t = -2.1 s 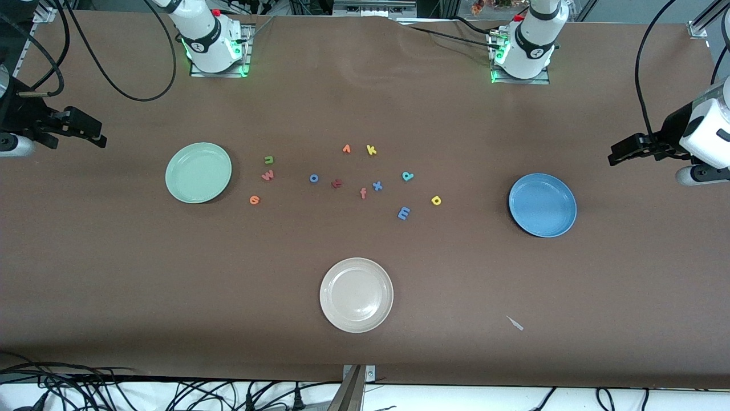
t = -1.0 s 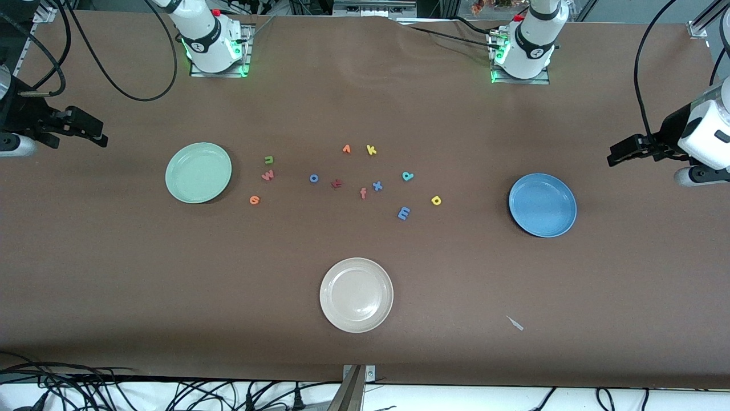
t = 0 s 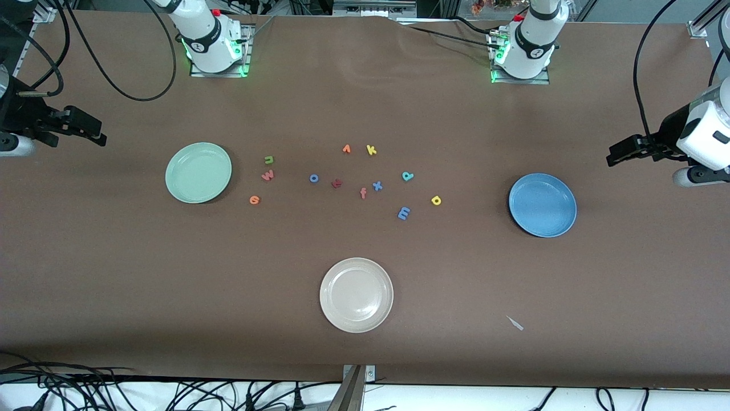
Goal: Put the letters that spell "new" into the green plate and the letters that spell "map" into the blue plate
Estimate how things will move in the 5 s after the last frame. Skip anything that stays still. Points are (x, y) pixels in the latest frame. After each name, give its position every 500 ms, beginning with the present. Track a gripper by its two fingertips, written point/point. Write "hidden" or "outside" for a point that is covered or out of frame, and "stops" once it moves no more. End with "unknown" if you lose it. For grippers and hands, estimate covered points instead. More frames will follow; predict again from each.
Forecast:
robot's left gripper: (608, 162)/(650, 157) (608, 162)/(650, 157) (608, 162)/(650, 157) (608, 162)/(649, 157) (608, 162)/(649, 157) (608, 162)/(649, 157) (608, 162)/(649, 157) (608, 162)/(649, 157) (607, 162)/(648, 158) (551, 186)/(589, 186) (461, 204)/(493, 199)
robot's right gripper: (60, 143)/(104, 142) (60, 143)/(104, 142) (60, 143)/(104, 142) (60, 143)/(104, 142) (60, 143)/(104, 142) (62, 141)/(105, 140) (62, 140)/(106, 139) (63, 140)/(106, 139) (77, 137)/(120, 135) (127, 163)/(165, 162) (223, 187)/(252, 200)

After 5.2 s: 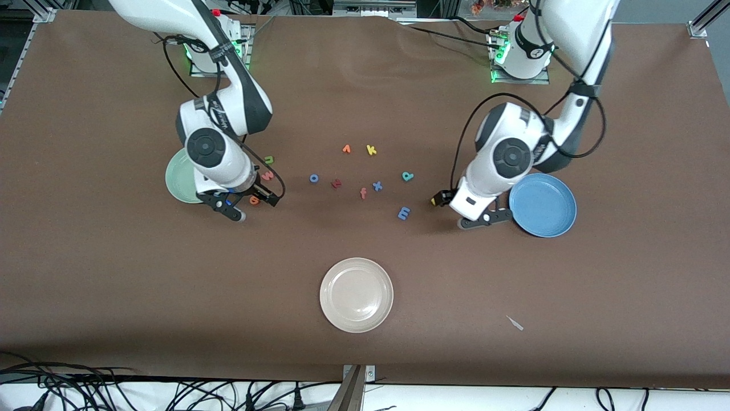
yellow letter a: (436, 200) hidden hidden hidden hidden hidden hidden hidden hidden hidden (533, 209)
robot's left gripper: (440, 202)/(471, 196) (426, 203)/(452, 194) (426, 203)/(447, 195) (424, 202)/(439, 195) (426, 201)/(435, 197) (427, 201)/(434, 197) (446, 196)/(454, 193) (507, 200)/(516, 202) (529, 200)/(543, 206) (480, 202)/(511, 205) (416, 204)/(446, 203)
robot's right gripper: (246, 185)/(271, 201) (252, 181)/(267, 195) (256, 173)/(271, 187) (258, 172)/(271, 185) (260, 172)/(272, 184) (267, 176)/(272, 182) (239, 173)/(245, 178) (194, 170)/(201, 174) (199, 167)/(211, 174) (204, 155)/(230, 170) (236, 151)/(255, 169)

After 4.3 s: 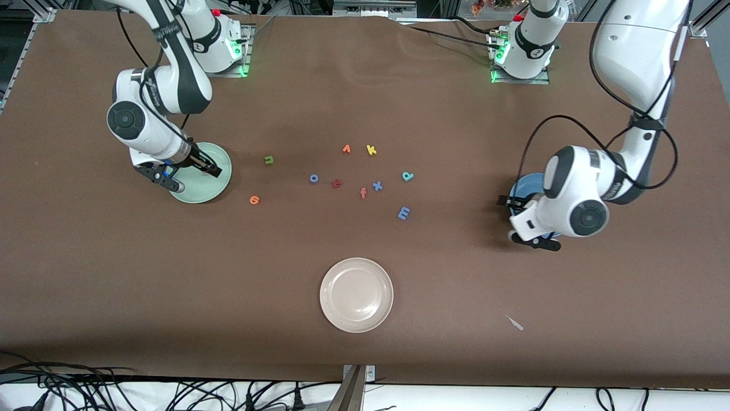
robot's left gripper: (502, 201)/(530, 207) (435, 207)/(465, 204) (403, 208)/(433, 210) (394, 216)/(423, 219) (393, 215)/(418, 218) (395, 214)/(411, 216) (396, 215)/(410, 215) (398, 215)/(407, 215) (430, 219)/(439, 219) (498, 208)/(507, 211) (531, 199)/(539, 203)
robot's right gripper: (193, 159)/(217, 173) (233, 152)/(255, 168) (251, 149)/(263, 172) (264, 150)/(271, 172) (268, 152)/(275, 171) (271, 160)/(273, 167) (258, 159)/(260, 166) (197, 159)/(201, 166) (189, 165)/(194, 172) (180, 160)/(196, 180) (212, 176)/(233, 196)

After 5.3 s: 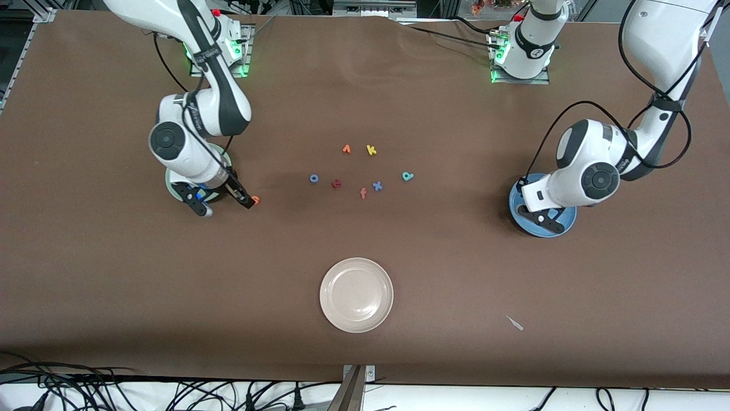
orange letter e: (254, 200) hidden hidden hidden hidden hidden hidden (208, 183) stops
robot's left gripper: (524, 195)/(532, 199) (511, 187)/(536, 198) (445, 174)/(475, 179) (404, 174)/(432, 170) (394, 181)/(421, 173) (397, 180)/(417, 174) (399, 180)/(414, 175) (401, 180)/(412, 176) (401, 179)/(412, 176) (421, 184)/(432, 181) (490, 197)/(503, 199)
robot's right gripper: (232, 184)/(250, 203) (245, 193)/(260, 208) (249, 196)/(261, 207) (253, 199)/(258, 204) (229, 191)/(234, 197) (199, 173)/(208, 180) (187, 171)/(209, 187) (147, 171)/(178, 179) (86, 148)/(127, 150) (60, 145)/(102, 148) (63, 135)/(107, 138)

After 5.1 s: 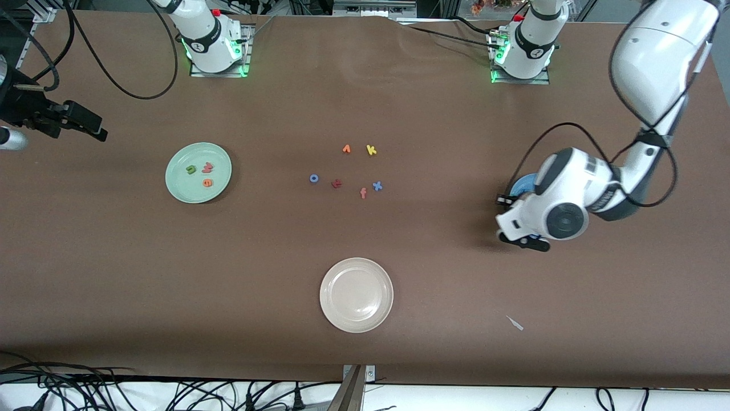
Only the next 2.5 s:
robot's left gripper: (509, 200)/(521, 203) (532, 201)/(551, 209) (560, 202)/(592, 213) (588, 202)/(624, 210) (624, 186)/(666, 188) (633, 153)/(682, 156)

